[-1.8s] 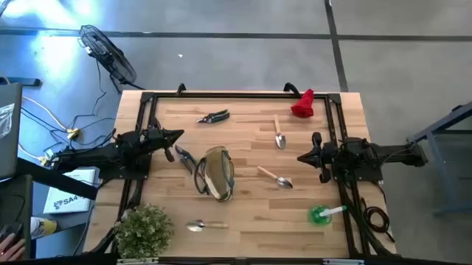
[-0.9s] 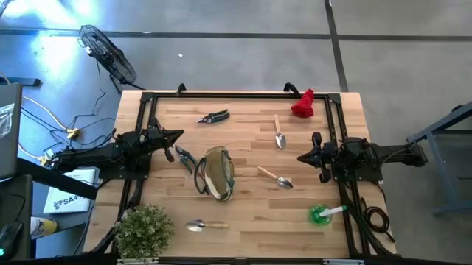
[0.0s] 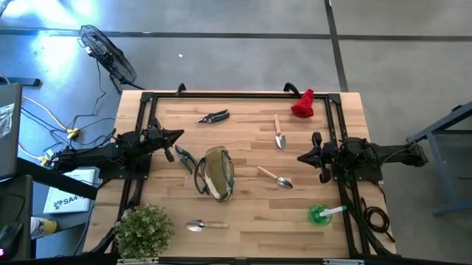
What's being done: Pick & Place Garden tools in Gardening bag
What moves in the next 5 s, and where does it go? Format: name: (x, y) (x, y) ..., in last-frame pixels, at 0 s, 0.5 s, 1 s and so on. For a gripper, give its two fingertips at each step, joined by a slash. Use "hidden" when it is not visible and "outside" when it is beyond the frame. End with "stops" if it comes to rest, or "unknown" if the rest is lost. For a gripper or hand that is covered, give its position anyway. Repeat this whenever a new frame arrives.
robot's right gripper: (297, 159)/(297, 159) (297, 159)/(297, 159) (297, 159)/(297, 159) (297, 159)/(297, 158) (298, 154)/(298, 154) (296, 147)/(296, 147) (294, 145)/(294, 145) (292, 139)/(296, 131) (304, 118)/(313, 110) (312, 97)/(323, 90) (306, 83)/(317, 78)

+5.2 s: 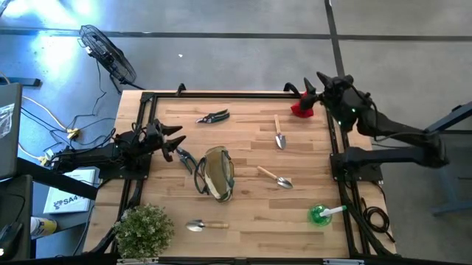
red glove: (304, 105) (304, 105) (304, 105) (304, 105) (304, 105) (303, 106) (287, 109) (257, 119) (238, 149) (215, 157) (214, 159)
robot's right gripper: (303, 77)/(315, 72) (301, 85)/(311, 83) (296, 100)/(306, 98) (296, 107)/(306, 105) (295, 110)/(302, 109) (300, 111)/(300, 111) (287, 108)/(287, 108) (258, 120)/(258, 120) (246, 156)/(246, 156) (223, 165)/(223, 165) (219, 168)/(219, 168)

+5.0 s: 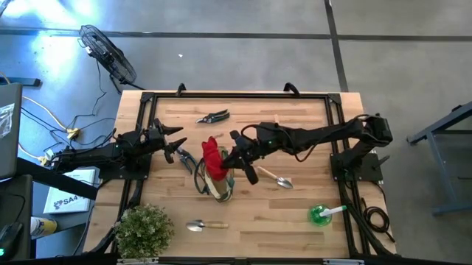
red glove: (214, 159) (212, 168) (212, 169) (213, 169) (214, 169) (216, 171) (219, 173) (222, 175) (220, 176) (214, 173) (208, 171)
robot's left gripper: (183, 129)/(187, 139) (184, 131)/(188, 141) (181, 140)/(178, 151) (186, 141)/(186, 154) (209, 152)/(205, 163) (214, 161)/(209, 171) (214, 171)/(207, 181) (218, 174)/(215, 180) (217, 172)/(217, 173) (211, 170)/(211, 170) (203, 169)/(202, 170)

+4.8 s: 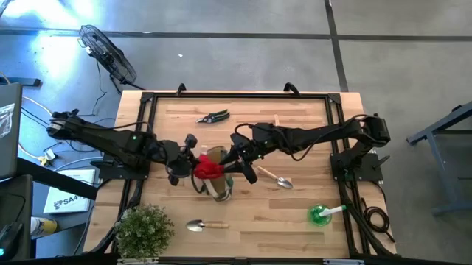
red glove: (208, 169) (209, 175) (211, 171) (214, 163) (216, 171) (218, 178) stops
khaki gardening bag: (215, 174) (214, 173) (215, 168) (216, 164) (217, 172) stops
robot's left gripper: (203, 166)/(203, 166) (204, 172)/(204, 172) (209, 162)/(208, 162) (214, 148)/(213, 148) (215, 163)/(215, 163) (216, 168)/(214, 169) (215, 168)/(214, 169) (215, 162)/(210, 167) (216, 151)/(210, 157) (211, 132)/(208, 137) (207, 139)/(203, 146)
robot's right gripper: (221, 172)/(219, 166) (221, 173)/(220, 167) (222, 173)/(220, 167) (223, 174)/(221, 168) (224, 178)/(222, 172) (224, 176)/(222, 170) (224, 176)/(222, 170) (224, 176)/(222, 170) (228, 184)/(225, 178) (258, 184)/(254, 178) (281, 177)/(285, 173)

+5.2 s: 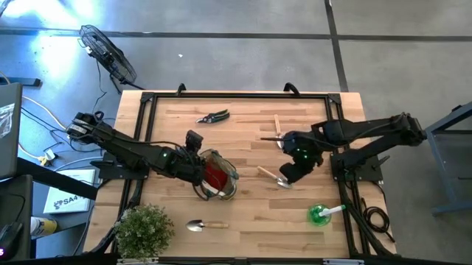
green spray bottle: (323, 214) (323, 214) (323, 214) (323, 214) (323, 214) (323, 214) (323, 214) (321, 214) (313, 207) (286, 195) (252, 182)
robot's left gripper: (203, 138)/(200, 146) (200, 149)/(197, 158) (205, 152)/(202, 161) (203, 139)/(200, 146) (214, 137)/(212, 146) (218, 132)/(217, 142) (219, 135)/(218, 145) (220, 137)/(218, 147) (216, 124)/(215, 134) (208, 116)/(211, 127) (209, 164)/(204, 175)
robot's right gripper: (288, 184)/(292, 182) (305, 202)/(312, 201) (317, 212)/(321, 207) (334, 207)/(335, 201) (329, 214)/(329, 206) (335, 212)/(333, 205) (330, 214)/(328, 206) (327, 212)/(327, 209) (327, 206)/(327, 205) (289, 189)/(289, 187) (270, 182)/(270, 180)

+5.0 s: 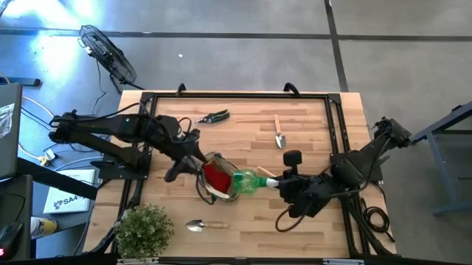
red glove: (217, 177) (217, 177) (217, 177) (217, 177) (219, 176) (229, 171) (231, 180) (233, 186) (234, 191) (234, 193) (232, 188)
khaki gardening bag: (221, 177) (220, 177) (220, 177) (220, 177) (222, 176) (232, 173) (235, 182) (235, 189) (234, 191) (233, 190) (231, 186)
green spray bottle: (253, 182) (237, 183) (220, 181) (211, 179) (222, 177) (242, 177) (243, 190) (240, 192) (237, 187) (234, 183) (231, 178)
robot's left gripper: (209, 163)/(204, 174) (210, 160)/(209, 171) (196, 163)/(195, 173) (187, 155)/(189, 165) (166, 150)/(171, 159) (165, 151)/(170, 159) (166, 149)/(171, 158) (167, 148)/(171, 157) (169, 149)/(173, 157) stops
robot's right gripper: (271, 182)/(271, 180) (250, 191)/(250, 189) (237, 184)/(238, 182) (228, 187)/(228, 185) (238, 183)/(239, 182) (255, 182)/(255, 180) (255, 200)/(256, 198) (257, 200)/(257, 198) (253, 191)/(254, 189) (247, 193)/(248, 191) (249, 186)/(249, 184)

